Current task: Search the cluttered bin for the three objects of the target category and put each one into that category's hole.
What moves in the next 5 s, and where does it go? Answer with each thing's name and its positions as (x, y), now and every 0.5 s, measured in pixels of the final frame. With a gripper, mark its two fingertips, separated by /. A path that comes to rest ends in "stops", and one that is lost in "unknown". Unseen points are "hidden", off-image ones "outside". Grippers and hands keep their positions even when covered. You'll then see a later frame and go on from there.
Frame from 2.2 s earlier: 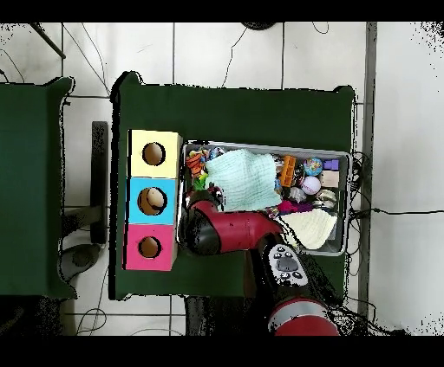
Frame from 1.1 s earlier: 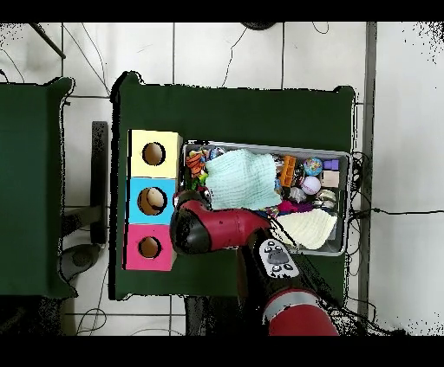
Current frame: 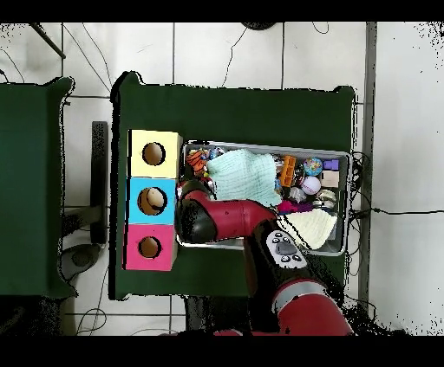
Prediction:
gripper: (189, 177)/(202, 174) (194, 169)/(207, 167) (195, 168)/(208, 165) (195, 167)/(208, 164) (196, 170)/(209, 167) (198, 170)/(212, 167) (195, 167)/(209, 164) (186, 165)/(198, 161) (185, 165)/(198, 159) (186, 161)/(198, 155) (187, 159)/(199, 153)

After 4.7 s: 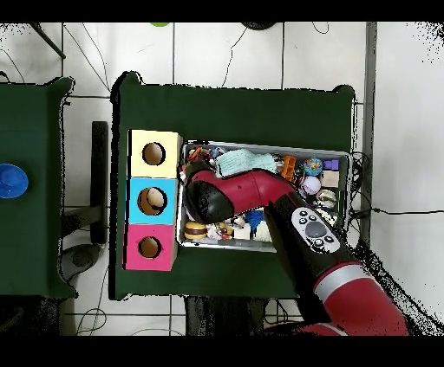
gripper: (186, 159)/(198, 154) (189, 159)/(201, 153) (191, 157)/(204, 151) (196, 157)/(208, 151) (198, 157)/(210, 150) (195, 159)/(207, 152) (187, 171)/(199, 163) stops

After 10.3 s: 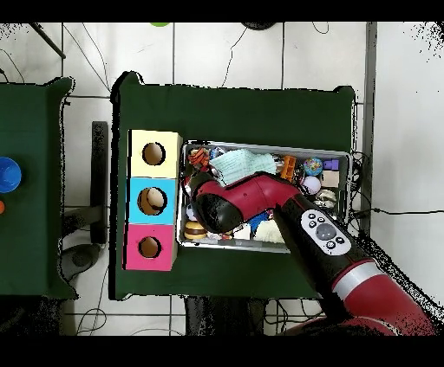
gripper: (188, 171)/(199, 164) (190, 166)/(201, 158) (197, 157)/(208, 150) (199, 156)/(211, 149) (204, 156)/(215, 150) (203, 159)/(214, 153) (199, 167)/(210, 160) (196, 172)/(207, 165) (187, 167)/(198, 160) (184, 160)/(196, 153) (185, 156)/(197, 149)

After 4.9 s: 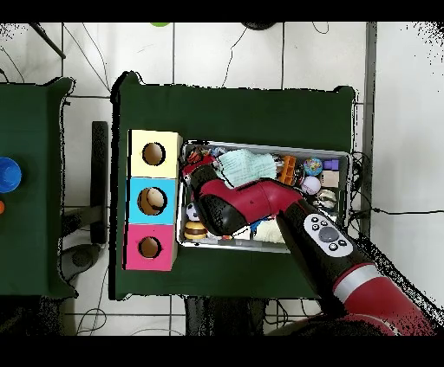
gripper: (185, 155)/(197, 148) (186, 158)/(198, 151) (190, 159)/(202, 152) (193, 162)/(205, 156) (194, 165)/(205, 159) (191, 167)/(202, 160) (191, 169)/(202, 163) (195, 172)/(207, 166) (196, 176)/(207, 170) stops

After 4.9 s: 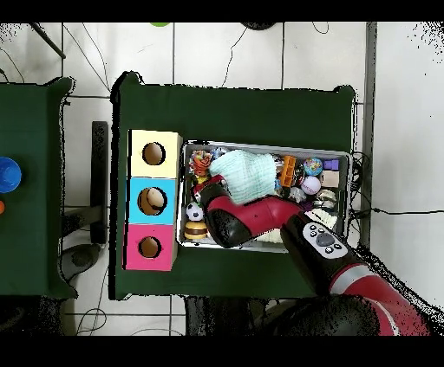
orange striped tiger toy: (201, 164) (201, 163) (200, 166) (200, 170) (211, 171) (219, 176) (220, 187) (213, 200) (185, 216) (170, 223) (166, 227)
gripper: (196, 176)/(206, 170) (200, 173)/(201, 172) (200, 173)/(201, 173) (199, 177)/(200, 177) (213, 179)/(214, 178) (219, 182)/(220, 181) (221, 196)/(222, 196) (212, 208)/(213, 208) (182, 226)/(183, 225) (169, 231)/(170, 231) (167, 234)/(168, 234)

